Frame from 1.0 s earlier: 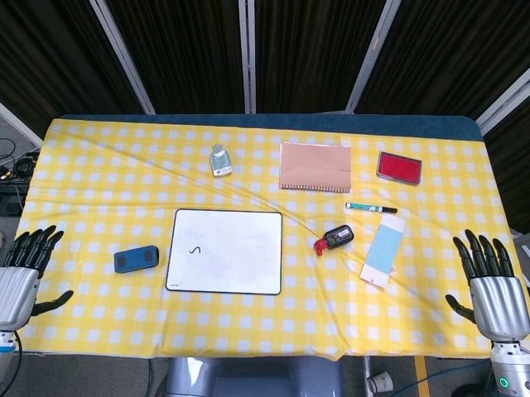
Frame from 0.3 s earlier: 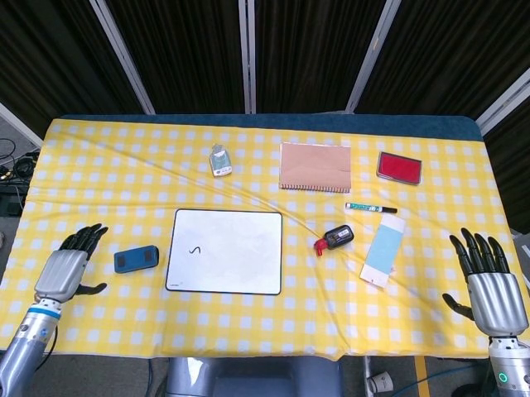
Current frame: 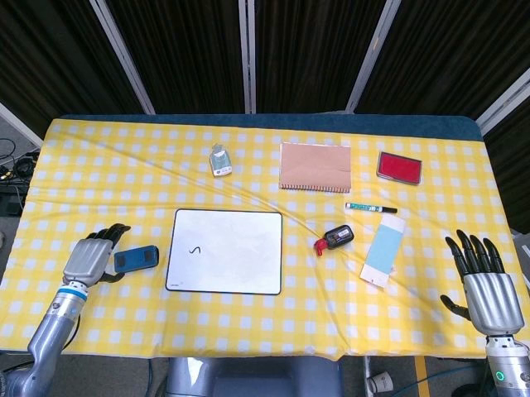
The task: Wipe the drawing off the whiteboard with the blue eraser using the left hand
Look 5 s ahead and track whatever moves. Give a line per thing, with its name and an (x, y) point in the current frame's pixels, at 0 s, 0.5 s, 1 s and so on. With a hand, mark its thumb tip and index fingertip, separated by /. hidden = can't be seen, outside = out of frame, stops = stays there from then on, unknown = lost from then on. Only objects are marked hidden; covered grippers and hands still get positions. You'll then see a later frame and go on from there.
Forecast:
blue eraser: (137, 259) (137, 259) (142, 255) (181, 244) (206, 244) (211, 262) (201, 250) (211, 262) (197, 249) (164, 232) (149, 234)
left robot hand: (123, 274)/(129, 227) (134, 271)/(142, 237) (141, 267)/(147, 242) (177, 256)/(187, 232) (203, 255)/(213, 233) (207, 275)/(219, 252) (198, 262)/(208, 240) (207, 273)/(220, 252) (195, 260)/(205, 238) (164, 243)/(171, 220) (145, 244)/(155, 207)
right robot hand: (441, 296)/(447, 237) (442, 297)/(447, 239) (445, 297)/(450, 238) (447, 293)/(452, 235) (453, 291)/(461, 233) (455, 292)/(462, 233) (455, 292)/(462, 234) (455, 293)/(463, 235) (455, 293)/(463, 235) (453, 294)/(460, 236) (451, 294)/(458, 236)

